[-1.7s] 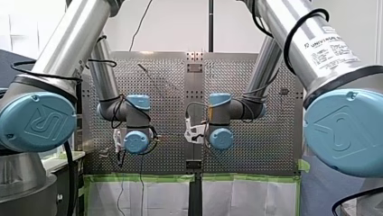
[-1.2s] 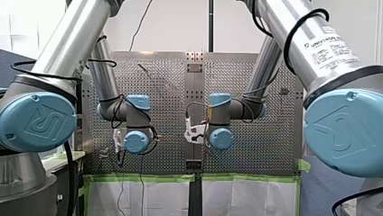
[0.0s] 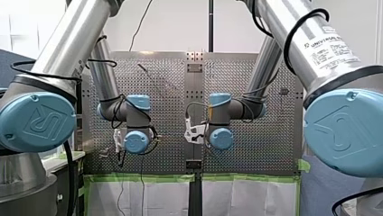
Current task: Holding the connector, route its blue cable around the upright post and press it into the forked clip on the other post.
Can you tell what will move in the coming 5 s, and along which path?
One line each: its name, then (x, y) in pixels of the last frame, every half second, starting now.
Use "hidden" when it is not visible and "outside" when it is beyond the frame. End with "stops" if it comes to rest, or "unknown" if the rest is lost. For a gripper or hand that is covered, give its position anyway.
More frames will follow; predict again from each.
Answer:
thin blue cable with connector: (142, 181) (141, 182) (142, 184) (144, 185) (146, 180) (144, 169) (142, 158) (144, 146) (134, 137) (124, 129) (120, 124)
robot's left gripper: (151, 132) (151, 132) (154, 142) (153, 146) (155, 135) (149, 125) (145, 107) (143, 87) (136, 69) (132, 54) (128, 48)
robot's right gripper: (205, 128) (205, 128) (199, 136) (201, 157) (199, 143) (193, 120) (192, 94) (194, 76) (192, 67) (190, 56) (187, 57)

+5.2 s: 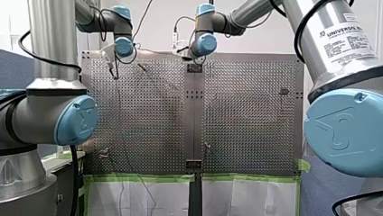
thin blue cable with connector: (121, 124) (120, 125) (123, 128) (128, 132) (132, 135) (136, 138) (141, 141) (142, 144) (145, 140) (147, 135) (148, 130)
robot's left gripper: (126, 50) (122, 54) (125, 62) (129, 76) (133, 82) (133, 85) stops
robot's right gripper: (185, 54) (184, 53) (184, 60) (184, 68) (185, 79) (191, 95) (198, 104) (205, 112) (217, 122) (222, 143) (228, 163)

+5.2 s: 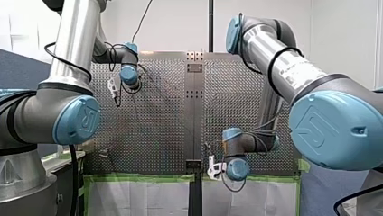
thin blue cable with connector: (148, 128) (151, 127) (153, 128) (154, 130) stops
robot's left gripper: (135, 86) (135, 86) (135, 86) (135, 86) (134, 86) (131, 87) (129, 87) (130, 88) (123, 84) (120, 72) (122, 46)
robot's right gripper: (231, 173) (234, 185) (242, 201) (243, 196) (244, 183) (244, 167) (244, 148) (240, 145) stops

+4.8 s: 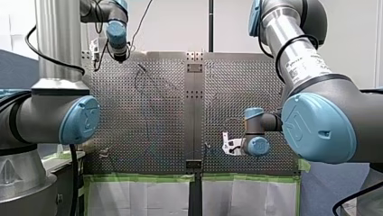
robot's left gripper: (121, 57) (126, 31) (136, 42) (136, 47) (131, 48) (128, 51) (128, 51) (138, 48) (150, 64) (153, 76) (150, 73)

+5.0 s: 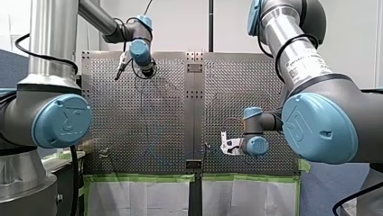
robot's left gripper: (150, 73) (153, 75) (148, 77) (145, 87) (144, 86) (141, 83) (144, 81) (144, 84) (146, 90) (142, 96) (143, 108)

